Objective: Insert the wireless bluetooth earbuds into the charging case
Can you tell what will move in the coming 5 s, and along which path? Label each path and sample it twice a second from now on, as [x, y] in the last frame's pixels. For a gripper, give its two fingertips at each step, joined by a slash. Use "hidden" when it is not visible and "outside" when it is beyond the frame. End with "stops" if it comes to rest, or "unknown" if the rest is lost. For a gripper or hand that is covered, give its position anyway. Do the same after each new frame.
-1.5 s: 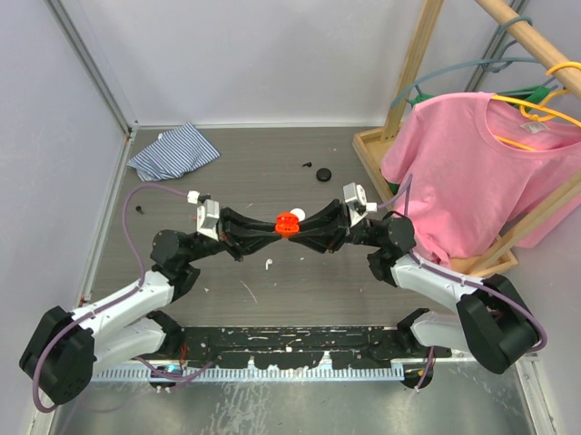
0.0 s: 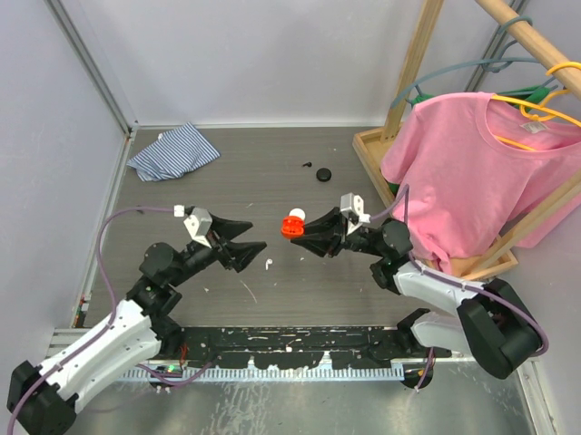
robot's left gripper: [252, 224]/[265, 241] [221, 225]/[249, 234] [195, 231]/[225, 227] [182, 228]/[201, 214] [187, 229]/[198, 219] [194, 224]/[199, 220] [206, 226]/[209, 224] [239, 244]/[242, 244] [235, 249]/[241, 250] [225, 247]/[233, 247] [225, 244]/[232, 244]

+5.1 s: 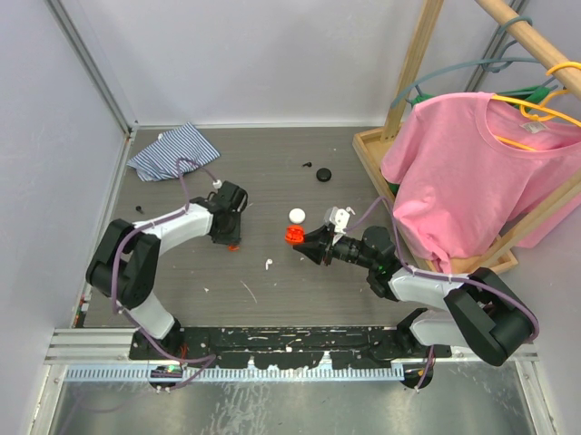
robot's left gripper: [227, 243]/[234, 243] [227, 235]/[239, 235] [218, 243]/[233, 243] [220, 248]/[237, 250] [219, 251]/[236, 252] [218, 253]/[227, 249] [222, 249]/[229, 245] [226, 248]/[230, 245] [235, 245]/[238, 244] [228, 247]/[238, 246] [228, 240]/[242, 245]

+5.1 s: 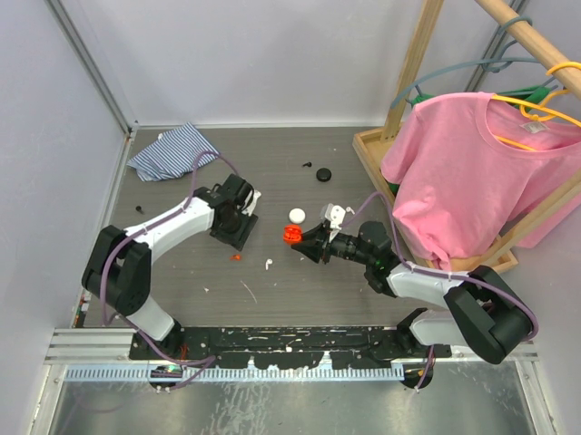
robot's left gripper: [227, 242]/[241, 249] [233, 249]/[243, 260] [235, 252]/[241, 260] [236, 256]/[240, 261] [236, 248]/[239, 251] [243, 232]/[247, 233] [267, 227]/[272, 228] [287, 225]/[292, 226] [297, 224]/[301, 225] stops

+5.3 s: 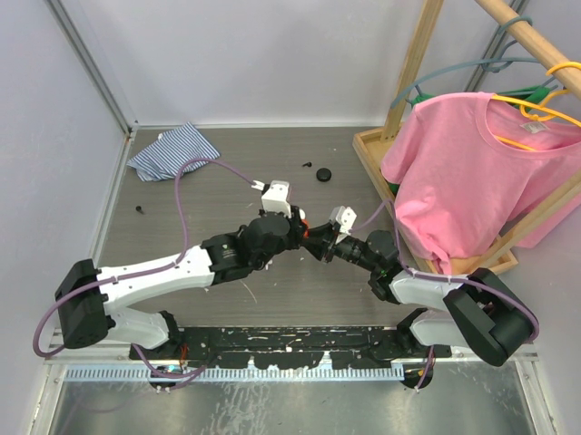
orange charging case: [300, 229] [299, 230] [293, 236] [290, 235] [288, 233] [286, 236] [286, 242] [296, 241] [321, 237] [339, 237] [345, 240]
robot's left gripper: [294, 223]/[305, 225] [269, 214]/[297, 221] [253, 218]/[277, 224] [271, 229]/[285, 233] [286, 231]/[293, 232] [287, 231]/[291, 232] [285, 231]/[287, 235] [255, 226]/[270, 236] [196, 220]/[228, 232] [172, 227]/[207, 234] [173, 228]/[208, 234]
robot's right gripper: [297, 238]/[301, 231] [296, 239]/[300, 232] [293, 246]/[296, 239] [288, 244]/[290, 236] [286, 243]/[288, 235] [285, 244]/[286, 236] [285, 250]/[286, 243] [294, 246]/[297, 240] [320, 244]/[325, 242] [340, 246]/[346, 248] [342, 245]/[352, 250]

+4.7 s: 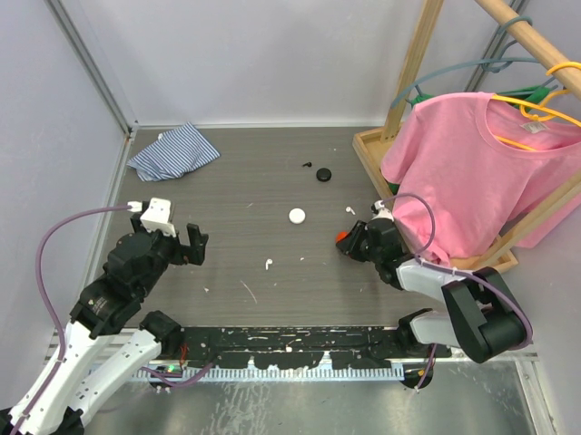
robot's left gripper: [172, 228]/[207, 234] [173, 228]/[208, 235] [172, 228]/[207, 234] [169, 228]/[205, 234] [166, 228]/[202, 233] [168, 228]/[204, 233] [172, 228]/[207, 235] [177, 229]/[211, 237] [189, 231]/[220, 239] [212, 236]/[238, 239] [238, 238]/[257, 238]
robot's right gripper: [339, 244]/[345, 246] [343, 246]/[358, 252] [332, 245]/[354, 248] [308, 232]/[333, 222] [286, 219]/[307, 205] [287, 220]/[304, 209] [288, 220]/[301, 211] [288, 220]/[301, 212] [287, 209]/[301, 203] [290, 205]/[305, 201] [288, 204]/[303, 203]

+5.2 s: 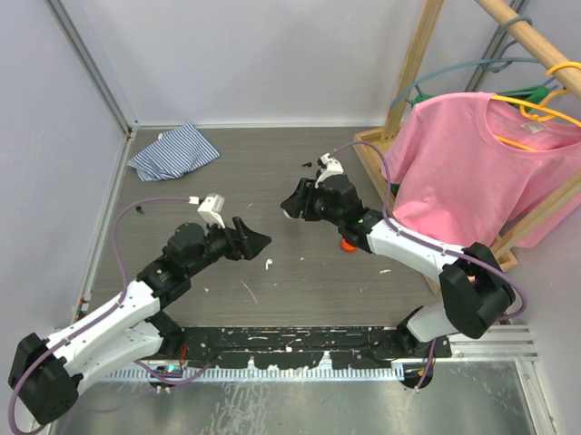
white charging case: [290, 211] [282, 214] hidden hidden [269, 216] [273, 225] [276, 233] [278, 235] [280, 237] stops
robot's left gripper: [252, 236]/[269, 237] [264, 226]/[278, 228] [274, 221]/[285, 222] [279, 219]/[283, 220] [270, 220]/[274, 221] [272, 229]/[274, 232] [278, 236]/[280, 239] [280, 237]/[282, 241] [281, 239]/[282, 243] [278, 238]/[281, 250] [281, 239]/[284, 251]
robot's right gripper: [283, 205]/[298, 205] [275, 207]/[288, 208] [273, 211]/[285, 213] [274, 211]/[286, 214] [284, 204]/[300, 203] [286, 225]/[296, 211] [286, 238]/[289, 219] [285, 240]/[285, 226] [285, 239]/[284, 232] [288, 235]/[287, 228] [286, 240]/[286, 232]

